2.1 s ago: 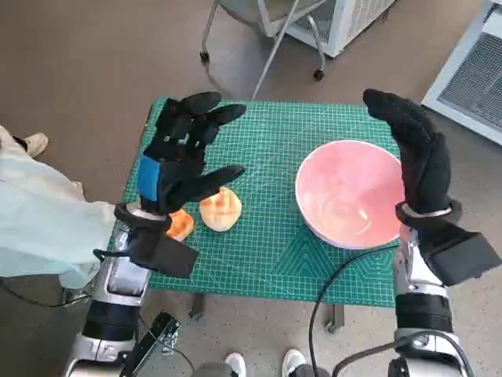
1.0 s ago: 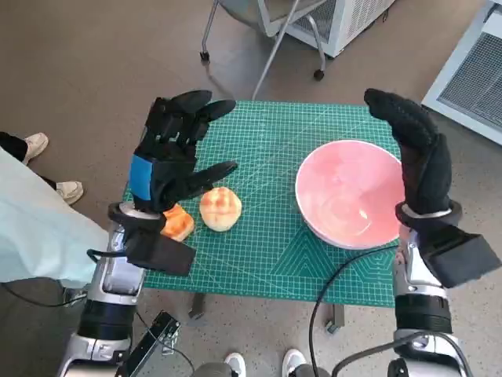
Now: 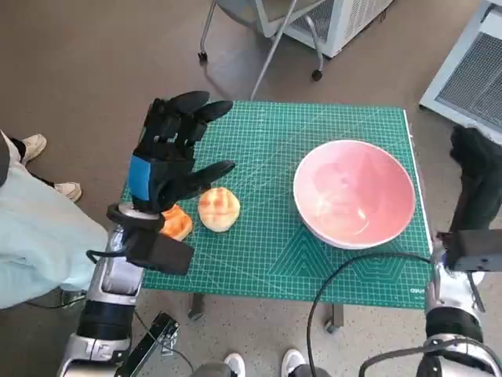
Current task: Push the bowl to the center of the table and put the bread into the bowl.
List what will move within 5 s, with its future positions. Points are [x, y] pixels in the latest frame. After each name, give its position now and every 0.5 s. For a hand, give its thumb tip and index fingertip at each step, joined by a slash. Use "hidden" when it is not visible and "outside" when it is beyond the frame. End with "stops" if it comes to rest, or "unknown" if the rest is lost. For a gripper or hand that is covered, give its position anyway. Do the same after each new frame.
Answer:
pink bowl: [355, 195] [355, 195] [355, 195] [335, 188] [317, 180] [307, 177] stops
left robot hand: [234, 164]/[209, 95] [231, 164]/[205, 95] [222, 166]/[196, 97] [214, 167]/[188, 100] [206, 169]/[179, 104] [192, 177]/[169, 112] [171, 190]/[161, 124] [149, 204]/[153, 136] [138, 220]/[154, 154] [143, 238]/[170, 181] [146, 244]/[179, 194]
right robot hand: [500, 159]/[459, 128] [482, 165]/[451, 147] [455, 169]/[426, 155] [440, 156]/[409, 143] [427, 140]/[395, 128] [421, 133]/[386, 117] [427, 134]/[387, 107] [433, 136]/[387, 98] [431, 137]/[382, 94] [418, 139]/[369, 99] [414, 142]/[364, 103]

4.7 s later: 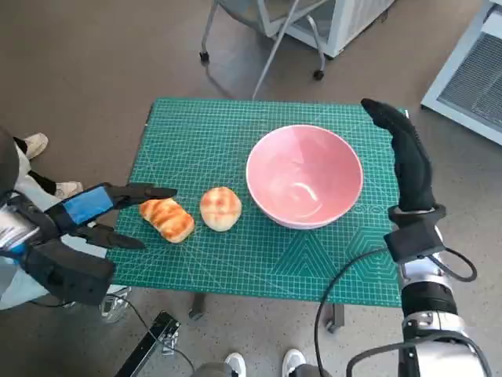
long striped bread roll: [167, 215] [167, 215] [167, 215] [167, 207] [169, 201] [170, 196] [176, 177] [203, 133] [255, 139] [274, 150] [284, 164]
left robot hand: [145, 246]/[176, 192] [147, 242]/[181, 195] [149, 239]/[186, 199] [158, 226]/[192, 192] [168, 218]/[195, 189] [168, 214]/[193, 186] [174, 196]/[198, 162] [199, 156]/[227, 117] [248, 163]/[282, 128] [267, 174]/[301, 141] [276, 183]/[309, 152]
right robot hand: [413, 140]/[363, 101] [415, 143]/[364, 104] [416, 146]/[366, 108] [418, 147]/[368, 108] [419, 149]/[369, 110] [421, 151]/[371, 112] [422, 151]/[372, 112] [422, 151]/[372, 112] [423, 149]/[372, 110] [429, 152]/[379, 113] [437, 156]/[387, 115]

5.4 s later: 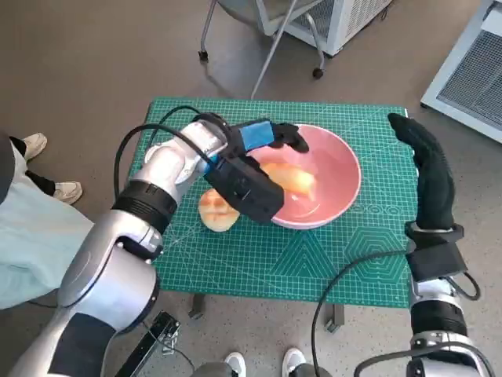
long striped bread roll: [285, 179] [307, 177] [303, 185] [306, 181] [308, 180] [307, 182] [306, 185] stops
round bread bun: [220, 209] [220, 209] [220, 209] [220, 209] [220, 209] [220, 209] [220, 209] [221, 208] [221, 207] [224, 200] [217, 190]
left robot hand: [273, 185]/[307, 150] [278, 181]/[317, 126] [268, 176]/[313, 112] [227, 186]/[278, 122] [203, 201]/[254, 146] [202, 215]/[249, 167] [201, 229]/[244, 187] [205, 231]/[244, 194] [213, 227]/[248, 192] [217, 215]/[246, 190] [212, 209]/[238, 181]
right robot hand: [439, 156]/[390, 115] [439, 156]/[390, 115] [438, 156]/[388, 115] [433, 155]/[382, 115] [430, 154]/[378, 115] [429, 153]/[376, 114] [427, 152]/[373, 113] [430, 153]/[376, 114] [436, 156]/[382, 116] [438, 158]/[384, 119] [439, 158]/[385, 119]

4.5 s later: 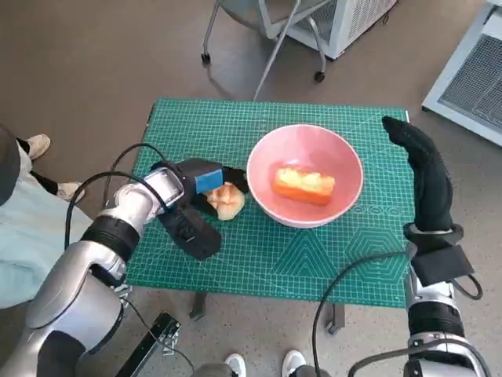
round bread bun: [224, 200] [217, 190] [231, 150] [268, 137] [291, 159] [296, 176] [299, 189] [301, 202] [295, 206] [298, 208] [300, 207]
left robot hand: [217, 215]/[246, 190] [212, 209]/[238, 181] [225, 173]/[252, 137] [259, 163]/[294, 125] [280, 183]/[319, 151] [285, 189]/[324, 152] [287, 185]/[328, 134] [290, 182]/[331, 117] [277, 168]/[302, 87] [240, 155]/[231, 56] [222, 168]/[203, 80]
right robot hand: [438, 158]/[384, 119] [439, 158]/[385, 119] [439, 157]/[384, 118] [437, 156]/[382, 117] [438, 157]/[382, 118] [439, 158]/[383, 119] [439, 159]/[385, 119] [440, 159]/[386, 119] [441, 155]/[385, 114] [443, 146]/[383, 103] [445, 140]/[383, 93]

